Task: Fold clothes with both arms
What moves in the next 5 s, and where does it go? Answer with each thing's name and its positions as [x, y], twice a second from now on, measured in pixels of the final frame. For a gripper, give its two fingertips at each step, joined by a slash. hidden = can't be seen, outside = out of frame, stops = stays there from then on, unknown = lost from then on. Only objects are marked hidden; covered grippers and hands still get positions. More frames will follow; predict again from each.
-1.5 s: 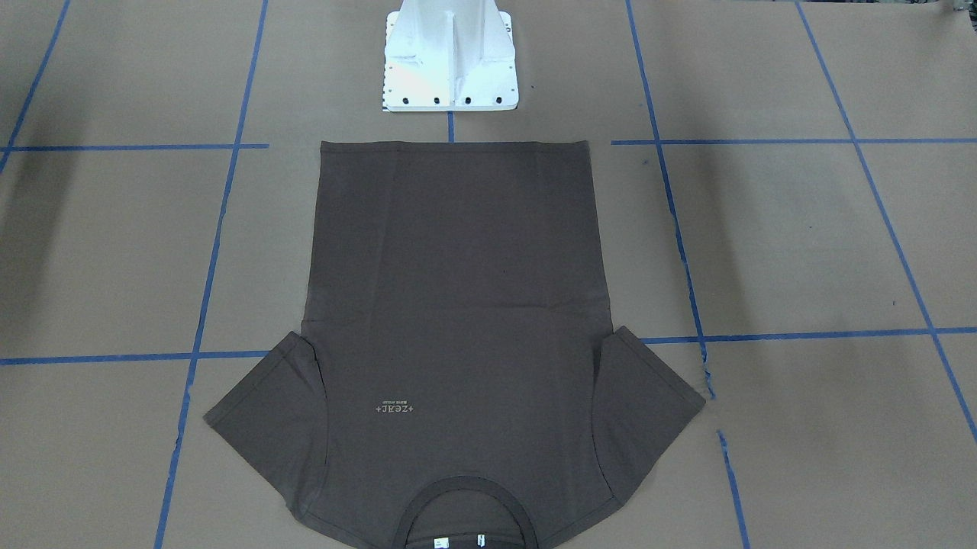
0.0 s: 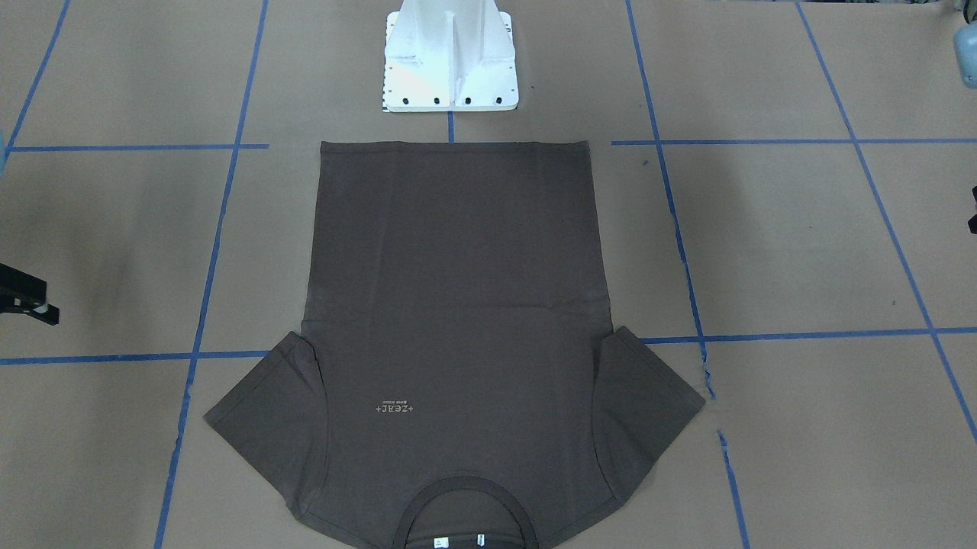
robot's left gripper: outside/[967, 235] outside/[952, 246] outside/[950, 246] outside/[950, 245] outside/[950, 248] outside/[950, 250] outside/[951, 252] stops
robot's right gripper: [90, 337]/[24, 358] [217, 405]/[155, 415] [251, 412]/[192, 419] [247, 413]/[192, 419] [249, 411]/[196, 416] [246, 411]/[197, 416] [240, 413]/[214, 416] [245, 419]/[244, 419] [296, 428]/[295, 428] [362, 423]/[361, 423] [375, 422]/[369, 424]

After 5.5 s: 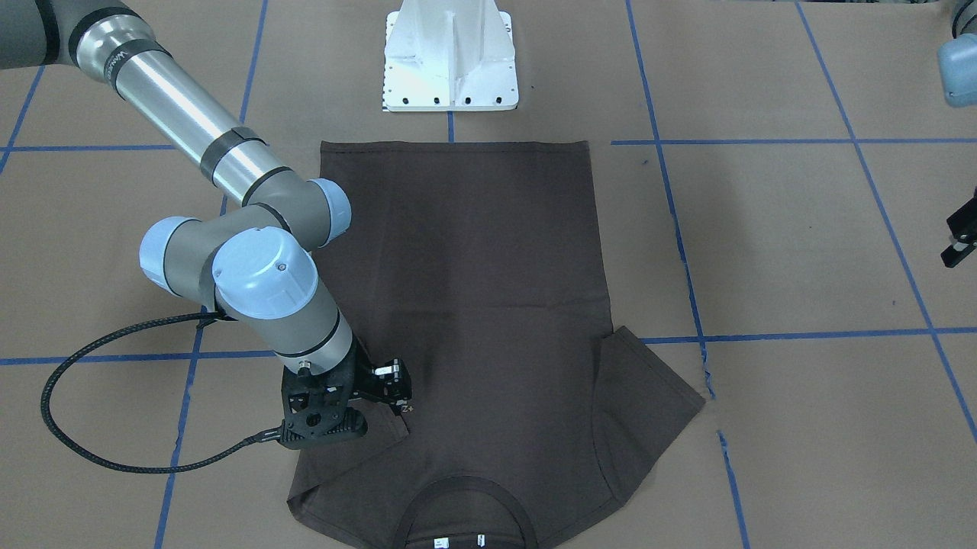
robot's left gripper: outside/[947, 265] [885, 315]/[818, 309] [801, 365]/[745, 364] [728, 380]/[676, 384] [710, 388]/[658, 394] [715, 393]/[666, 399] [714, 395]/[668, 401] [702, 400]/[670, 404] [687, 406]/[675, 407] [660, 416]/[658, 416] [587, 423]/[585, 424]
robot's right gripper: [394, 411]/[348, 420] [348, 341]/[279, 345] [262, 249]/[187, 262] [249, 231]/[176, 243] stops

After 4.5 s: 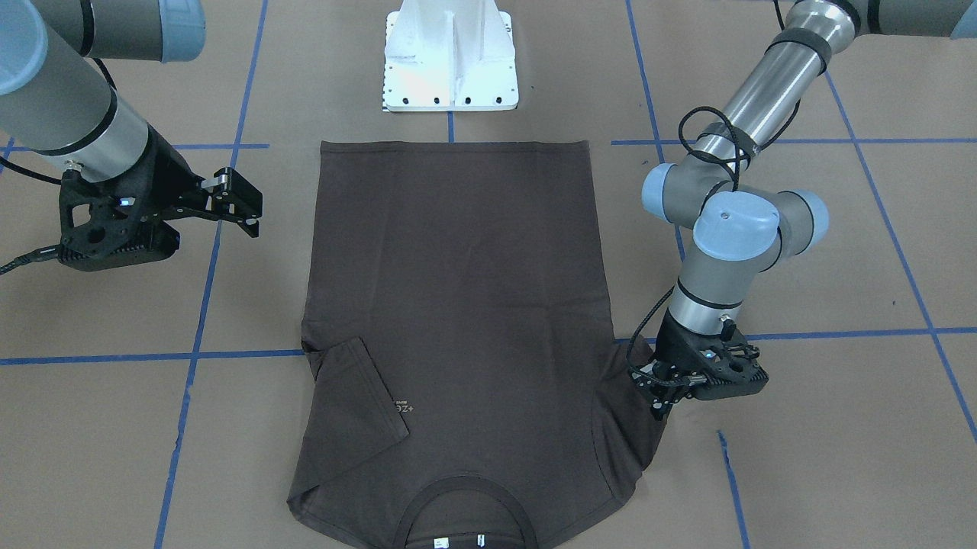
robot's left gripper: [657, 417]/[655, 417] [582, 423]/[581, 423] [531, 401]/[529, 401] [533, 395]/[509, 400] [561, 347]/[507, 352] [612, 258]/[553, 255] [643, 220]/[582, 214] [642, 217]/[582, 211] stops
robot's right gripper: [255, 231]/[182, 243] [252, 231]/[179, 243] [247, 233]/[175, 244] [246, 234]/[174, 245] [268, 221]/[199, 230] [342, 194]/[288, 196] [366, 162]/[320, 160] [347, 156]/[302, 152] [350, 150]/[306, 146] [344, 151]/[318, 149] [341, 149]/[321, 147]

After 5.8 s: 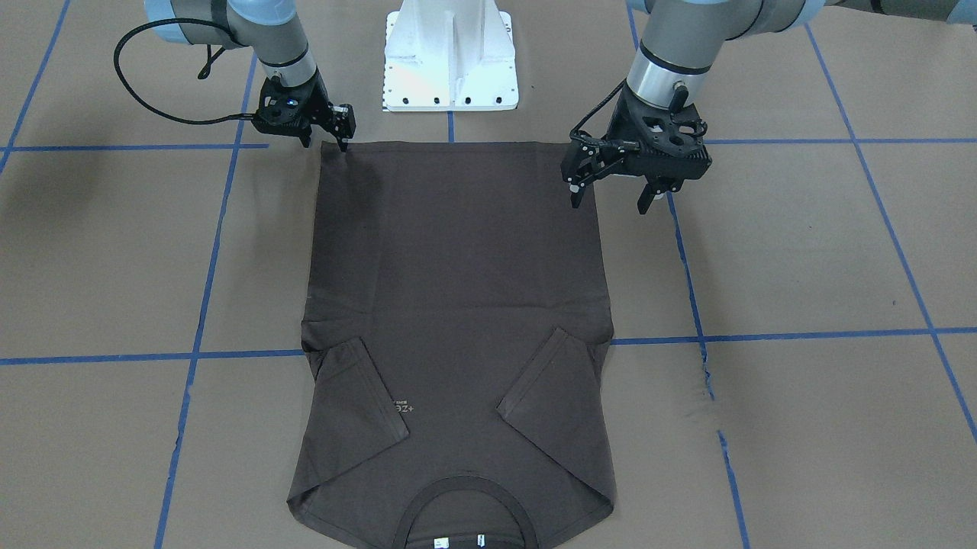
robot's left gripper: [637, 213]/[576, 206] [637, 212]/[576, 205] [637, 211]/[576, 204] [639, 207]/[579, 204] [630, 151]/[579, 157] [603, 116]/[563, 129] [594, 129]/[556, 143] [596, 135]/[560, 150] [594, 138]/[561, 152] [588, 143]/[567, 152] [577, 146]/[573, 148]
robot's right gripper: [344, 149]/[310, 146] [341, 151]/[313, 148] [328, 151]/[327, 151] [329, 149]/[328, 149] [335, 139]/[334, 139] stops

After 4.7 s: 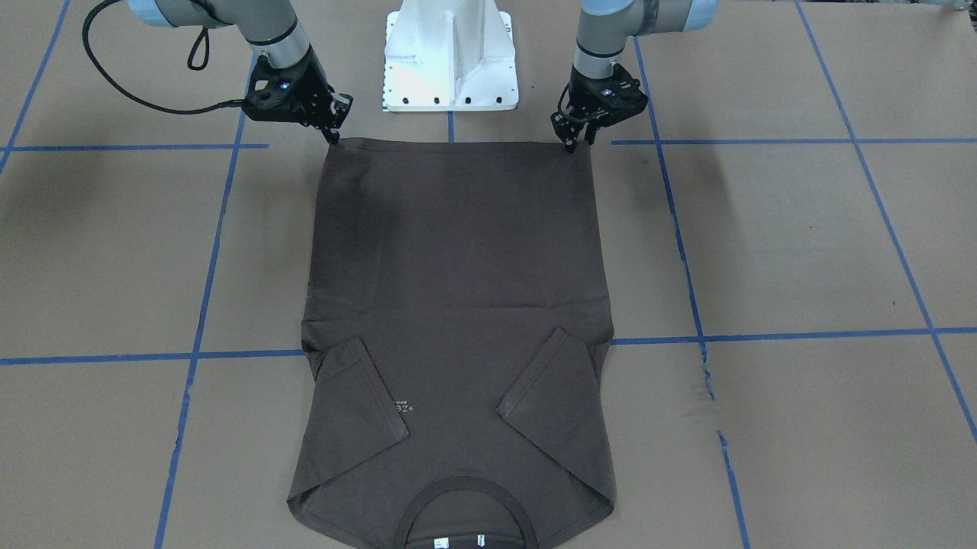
dark brown T-shirt: [456, 358] [456, 353] [456, 347] [454, 319] [451, 285] [451, 301] [452, 324] [453, 348] [453, 354] [453, 358] [453, 362]
robot's left gripper: [585, 144]/[569, 151] [575, 146]/[574, 147] [573, 134]/[572, 134] [570, 89]/[569, 90] [566, 69]/[565, 69] [595, 118]/[594, 118] [607, 229]/[605, 229] [643, 319]/[642, 319] [627, 359]/[626, 360] [623, 389]/[622, 389] [629, 407]/[628, 407]
robot's right gripper: [336, 142]/[335, 142] [335, 142]/[334, 142] [328, 130]/[327, 130] [310, 84]/[309, 84] [319, 80]/[318, 80] [314, 154]/[313, 154] [290, 268]/[289, 268] [275, 337]/[274, 337] [288, 383]/[287, 383] [281, 404]/[280, 403] [286, 424]/[285, 423]

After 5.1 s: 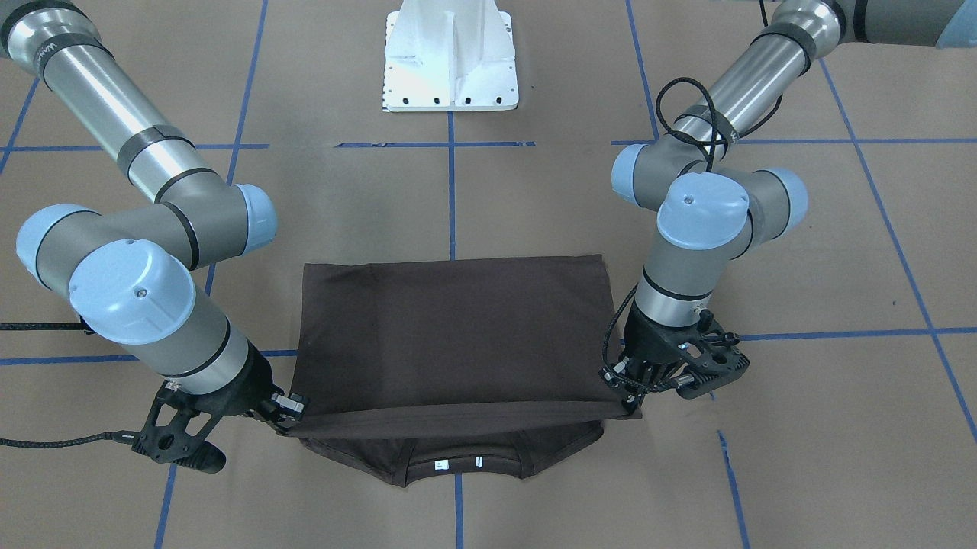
dark brown T-shirt: [453, 363] [455, 365] [456, 366] [456, 366] [456, 366] [456, 366] [456, 366] [437, 342] [417, 315] [397, 271] [377, 226]
robot's left gripper: [629, 408]/[627, 409] [621, 412]/[619, 413] [636, 403]/[596, 418] [633, 384]/[579, 400] [634, 355]/[580, 370] [633, 347]/[578, 360] [632, 344]/[577, 356] [629, 342]/[573, 353] [625, 336]/[568, 346] [610, 314]/[553, 320] [586, 281]/[530, 286]
robot's right gripper: [287, 425]/[285, 424] [295, 425]/[293, 425] [319, 417]/[280, 411] [346, 329]/[293, 323] [332, 283]/[283, 278] [343, 274]/[294, 270] [338, 275]/[304, 272] [318, 271]/[316, 271] [308, 201]/[307, 201] [330, 98]/[328, 98] [351, 72]/[330, 73]

